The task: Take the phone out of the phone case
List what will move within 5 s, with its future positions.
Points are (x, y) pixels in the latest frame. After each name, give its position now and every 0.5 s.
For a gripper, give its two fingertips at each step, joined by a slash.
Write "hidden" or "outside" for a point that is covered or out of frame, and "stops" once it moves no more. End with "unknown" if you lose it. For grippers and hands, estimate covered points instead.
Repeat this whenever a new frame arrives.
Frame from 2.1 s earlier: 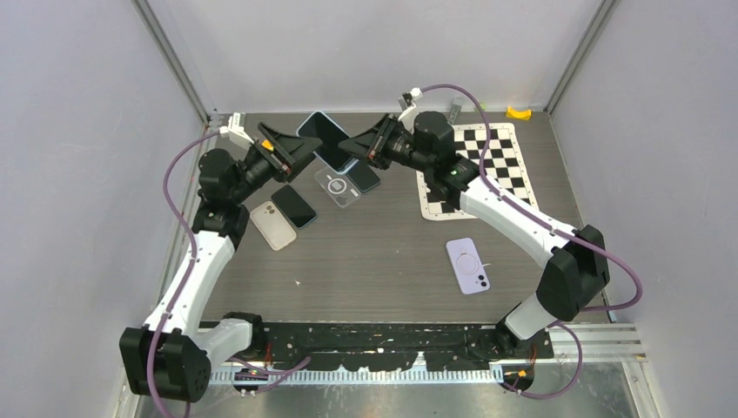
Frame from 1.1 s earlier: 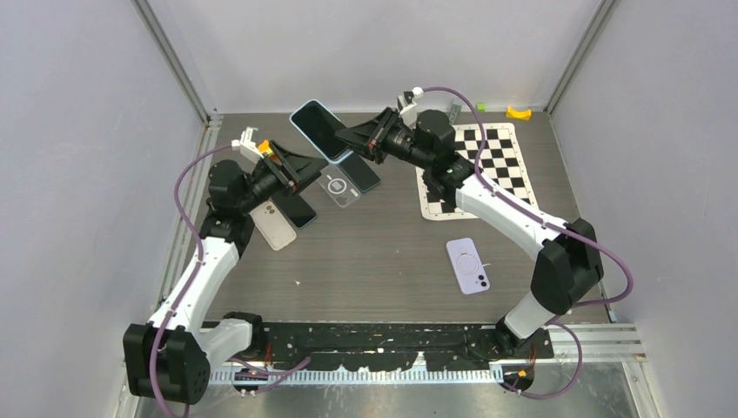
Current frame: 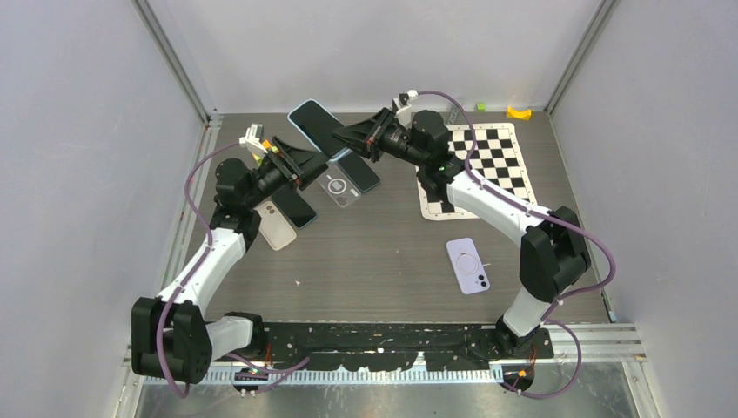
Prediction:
light blue phone case: (321, 130) (326, 144) (335, 202) (337, 234) (336, 252) stops
black phone: (321, 129) (326, 143) (357, 183) (370, 214) (374, 239) (367, 247) stops
lavender phone case: (468, 266) (468, 266) (468, 266) (468, 266) (468, 266) (468, 266) (468, 266) (467, 266) (465, 265) (462, 265) (452, 261)
black phone: (468, 266) (468, 266) (468, 266) (468, 266) (468, 266) (468, 266) (468, 266) (467, 266) (465, 265) (462, 265) (452, 261)
robot's left gripper: (326, 164)/(329, 154) (331, 165)/(331, 165) (335, 218)/(336, 217) (330, 258)/(331, 257) (328, 274)/(332, 271) (313, 275)/(334, 261) (311, 255)/(338, 242) (320, 252)/(345, 239) (321, 251)/(347, 238) (324, 245)/(350, 233) (326, 245)/(352, 234)
robot's right gripper: (333, 135)/(333, 137) (336, 149)/(337, 151) (363, 201)/(364, 202) (380, 225)/(381, 226) (381, 250)/(382, 251) (376, 254)/(392, 261) (412, 235)/(442, 246) (473, 250)/(501, 271) (457, 259)/(481, 282) (444, 269)/(475, 282) (446, 271)/(468, 278)

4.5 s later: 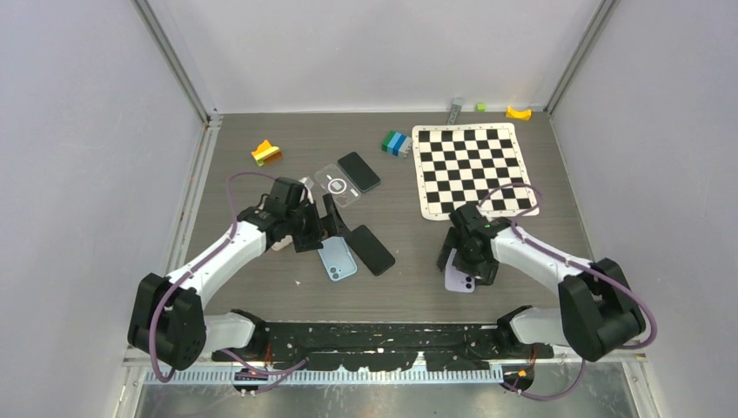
lavender phone case: (461, 264) (451, 261) (425, 254) (384, 246) (363, 241) (359, 239) hidden hidden hidden (353, 174) (336, 161)
black phone: (461, 264) (451, 261) (425, 254) (384, 246) (363, 241) (359, 239) hidden hidden hidden (353, 174) (336, 161)
robot's left gripper: (324, 245)/(350, 234) (326, 245)/(352, 234) (339, 241)/(362, 230) (354, 239)/(372, 225) (361, 232)/(363, 231) (348, 225)/(351, 223) (342, 224)/(344, 222) (332, 226)/(348, 208) (313, 205)/(331, 182) (336, 164)/(342, 150) (337, 138)/(335, 132)
robot's right gripper: (444, 270)/(475, 282) (444, 271)/(469, 278) (410, 252)/(431, 262) (378, 254)/(397, 260) (357, 252)/(377, 254) (334, 245)/(364, 230) (347, 248)/(359, 239) (352, 241)/(355, 239) (368, 213)/(372, 212) (356, 185)/(358, 186) (350, 173)/(352, 174)

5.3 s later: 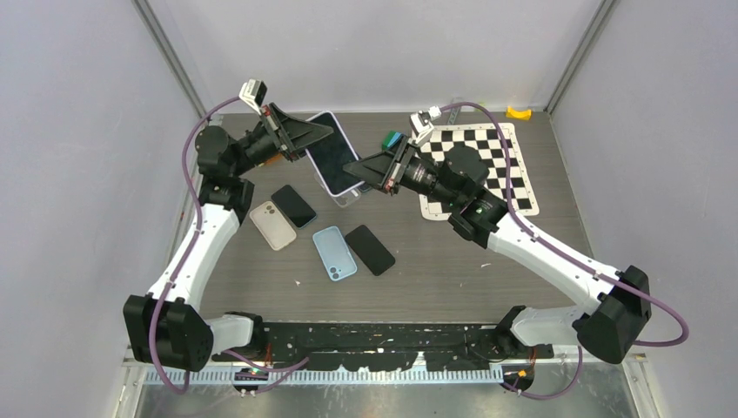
lavender phone case: (334, 154) (336, 152) (339, 150) (339, 157) (342, 167) (343, 166) (339, 156) (337, 151) (337, 150) (333, 142) (331, 138)
black phone: (334, 154) (336, 152) (339, 150) (339, 156) (342, 165) (343, 164) (339, 155) (337, 150) (337, 149) (333, 141) (331, 137)
robot's left gripper: (334, 130)/(334, 129) (336, 127)/(335, 126) (337, 126)/(337, 124) (338, 133)/(337, 130) (339, 157)/(338, 154) (340, 156)/(338, 152) (333, 136)/(332, 134) (332, 132)/(331, 130) (330, 132)/(328, 130) (322, 122)/(320, 120) (320, 119)/(318, 116)
robot's right gripper: (346, 166)/(347, 168) (338, 172)/(345, 175) (333, 187)/(337, 187) (333, 186)/(337, 185) (344, 193)/(350, 189) (357, 196)/(380, 188) (363, 165)/(376, 174) (362, 159)/(370, 170) (367, 157)/(366, 160) (364, 147)/(361, 151) (366, 141)/(360, 152)

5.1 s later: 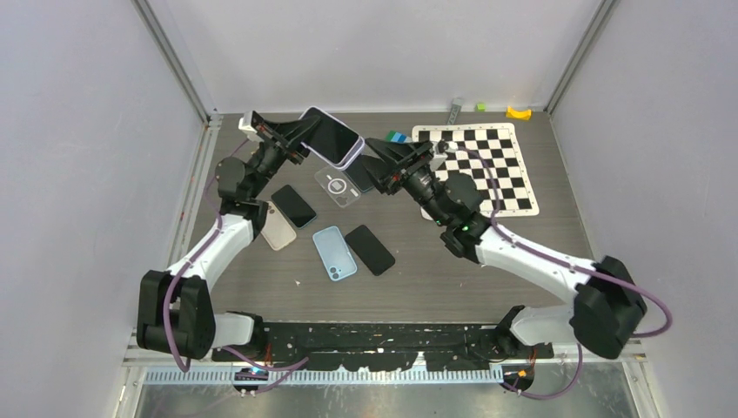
lavender phone case: (331, 137) (333, 148) (333, 151) (334, 150) (335, 147) (351, 147) (364, 152) (366, 158) (367, 148) (366, 149) (368, 162)
black phone: (331, 136) (333, 147) (333, 150) (334, 149) (335, 146) (351, 146) (364, 151) (366, 156) (367, 146) (366, 146) (373, 156)
robot's left gripper: (321, 119)/(319, 116) (323, 134)/(321, 132) (323, 135)/(321, 133) (326, 123)/(324, 120) (333, 126)/(332, 124) (343, 149)/(337, 132) (362, 178)/(363, 172) (359, 191)/(359, 181) (360, 187)/(361, 176) (365, 181)/(365, 173) (369, 174)/(370, 171)
robot's right gripper: (368, 139)/(360, 155) (383, 136)/(386, 139) (351, 160)/(355, 162) (356, 151)/(362, 157) (347, 150)/(349, 151) (360, 155)/(361, 156) (374, 158)/(375, 160) (379, 158)/(379, 159) (377, 151)/(377, 153) (375, 152)/(375, 154) (376, 157)/(376, 159)

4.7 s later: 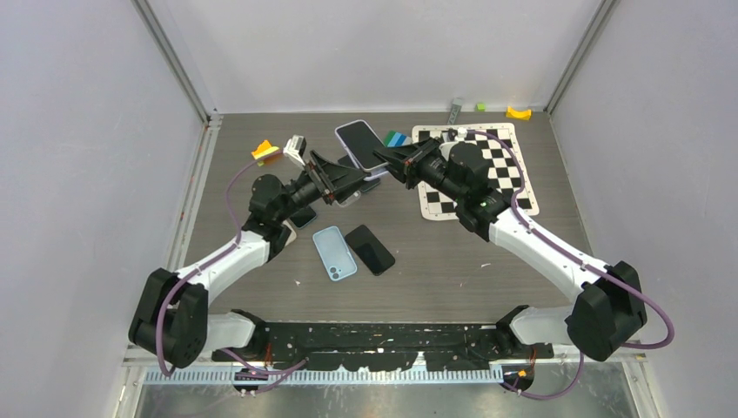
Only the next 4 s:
lavender phone case: (364, 150) (371, 171) (381, 193) (399, 217) (418, 240) (422, 246) stops
black phone: (364, 148) (380, 162) (398, 179) (421, 204) (443, 227) (454, 240) stops
robot's left gripper: (366, 178)/(366, 171) (373, 181)/(373, 180) (381, 211)/(382, 210) (414, 255)/(416, 254) (415, 268)/(428, 254) (402, 273)/(424, 252) (390, 256)/(416, 240) (302, 209)/(338, 197) (181, 247)/(219, 228)
robot's right gripper: (375, 152)/(375, 154) (379, 164)/(379, 166) (410, 186)/(411, 188) (456, 233)/(457, 234) (453, 240)/(455, 242) (460, 247)/(468, 256) (469, 238)/(494, 258) (515, 177)/(545, 203) (573, 170)/(603, 204)

